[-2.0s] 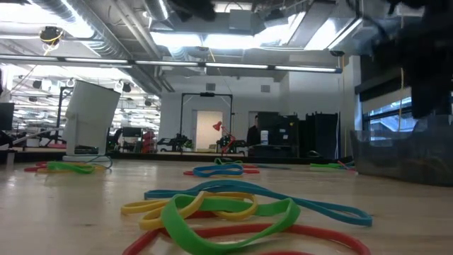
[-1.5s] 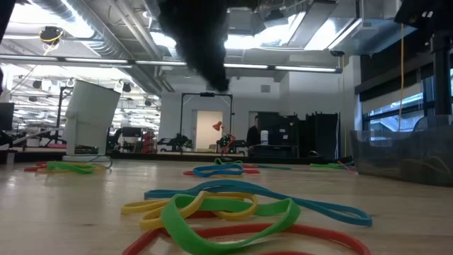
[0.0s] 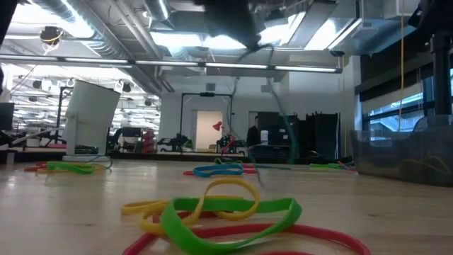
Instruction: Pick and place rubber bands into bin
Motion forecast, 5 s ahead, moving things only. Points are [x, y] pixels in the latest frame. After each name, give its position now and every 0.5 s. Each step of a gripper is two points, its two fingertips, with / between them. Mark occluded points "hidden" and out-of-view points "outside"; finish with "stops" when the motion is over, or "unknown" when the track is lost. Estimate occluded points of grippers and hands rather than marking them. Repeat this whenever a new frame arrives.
blue rubber band: [263, 115] hidden hidden [381, 61] [402, 81] [411, 89] [417, 116] [417, 146] hidden hidden hidden
robot's left gripper: [255, 50]/[255, 50] outside [338, 7]/[338, 7] [380, 48]/[380, 48] [408, 93]/[409, 93] [409, 28]/[409, 28] [422, 90]/[422, 90] [410, 124]/[416, 124] [411, 95]/[423, 90] [342, 63]/[342, 63] [266, 76]/[266, 76]
robot's right gripper: [429, 30]/[428, 31] [431, 30]/[430, 31] [432, 29]/[430, 30] [426, 30]/[425, 30] [425, 29]/[424, 30] [425, 29]/[424, 30] [425, 28]/[424, 29] [424, 28]/[424, 29] [424, 28]/[424, 29] [424, 29]/[423, 30] [415, 54]/[415, 54]

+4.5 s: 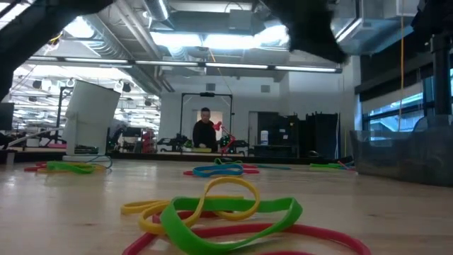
green rubber band: hidden hidden hidden hidden hidden hidden hidden [381, 91] [421, 144] [417, 145] [414, 135]
robot's left gripper: [342, 63]/[342, 63] [266, 76]/[266, 76] [174, 64]/[174, 64] [152, 44]/[152, 44] [144, 52]/[144, 52] [144, 52]/[144, 52] [146, 52]/[146, 52] [149, 50]/[149, 50] stops
robot's right gripper: [424, 29]/[423, 30] [415, 54]/[415, 54] outside outside outside outside outside [380, 93]/[380, 93] [430, 157]/[431, 157] [424, 153]/[430, 153] [431, 126]/[439, 127]

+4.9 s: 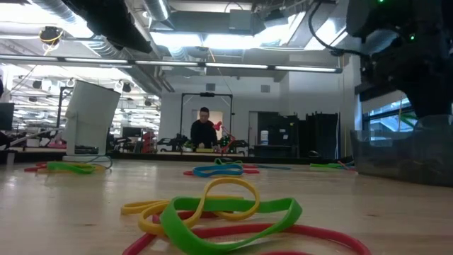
green rubber band: [413, 133] [417, 144] [421, 154] [423, 160] stops
robot's left gripper: [151, 51]/[151, 51] [151, 52]/[151, 52] [151, 52]/[151, 52] [151, 52]/[151, 51] [156, 51]/[156, 51] [190, 51]/[190, 51] [140, 93]/[140, 93] [100, 127]/[106, 127] [100, 141]/[106, 142] [105, 150]/[108, 153] [93, 170]/[93, 171]
robot's right gripper: [431, 129]/[440, 130] [429, 124]/[435, 125] [420, 123]/[425, 124] [432, 121]/[434, 122] [431, 110]/[431, 110] [398, 71]/[398, 71] [362, 65]/[362, 65] [361, 68]/[361, 69] stops

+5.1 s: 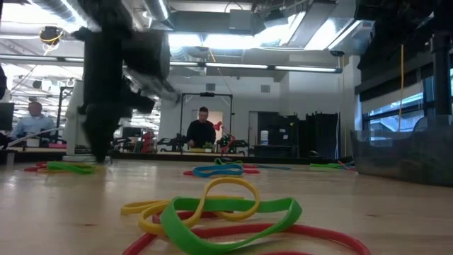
blue rubber band: [93, 161] [133, 117] [171, 89] [168, 89] [156, 59] [166, 48] [153, 93] [141, 137] [133, 164] stops
red rubber band: [47, 167] [92, 130] [190, 133] [163, 145] [147, 104] [177, 96] [149, 122] [121, 148] [105, 164] [105, 164] [108, 159]
robot's left gripper: [100, 162]/[100, 163] [147, 91]/[148, 91] [172, 53]/[172, 53] [172, 52]/[172, 52] [176, 22]/[176, 22] [159, 13]/[159, 13] [126, 79]/[126, 79] [145, 98]/[146, 98] [131, 105]/[132, 102] [98, 146]/[99, 146] [106, 172]/[107, 174]
robot's right gripper: [361, 68]/[361, 69] [361, 68]/[361, 69] [361, 68]/[361, 69] [361, 68]/[361, 69] [347, 66]/[347, 66] [315, 74]/[315, 75] [285, 70]/[285, 71] stops

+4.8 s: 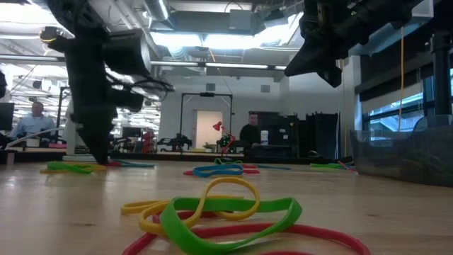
red rubber band: [105, 164] [112, 153] [118, 97] [159, 55] [255, 53] [350, 71] [393, 122] [400, 157] [401, 163] stops
robot's left gripper: [101, 164]/[102, 166] [111, 158]/[112, 158] [127, 89]/[127, 89] [174, 36]/[175, 36] [261, 35]/[261, 34] [360, 50]/[360, 50] [411, 113]/[412, 113] [401, 112]/[413, 108] [323, 102]/[324, 102] [257, 102]/[257, 102] [170, 61]/[170, 61]
robot's right gripper: [285, 72]/[285, 73] [285, 73]/[286, 74] [286, 74]/[287, 75] [290, 72]/[290, 73] [307, 35]/[308, 36] [309, 18]/[309, 19] [314, 29]/[314, 29] [320, 38]/[320, 39] [328, 47]/[328, 48] [328, 47]/[328, 48] [293, 48]/[294, 49]

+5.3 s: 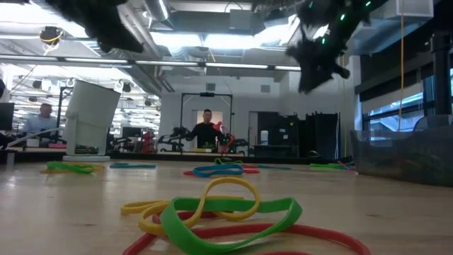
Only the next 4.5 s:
robot's left gripper: [143, 51]/[143, 51] [130, 47]/[130, 47] [121, 48]/[121, 48] [121, 49]/[121, 49] [124, 61]/[124, 61] [124, 66]/[124, 66] stops
robot's right gripper: [300, 94]/[305, 95] [327, 136]/[340, 137] [338, 161]/[351, 160] [346, 167]/[347, 167] [343, 140]/[343, 140] [341, 150]/[345, 149] [340, 159]/[345, 158] [351, 169]/[352, 168] [352, 148]/[352, 148] [362, 104]/[362, 104]

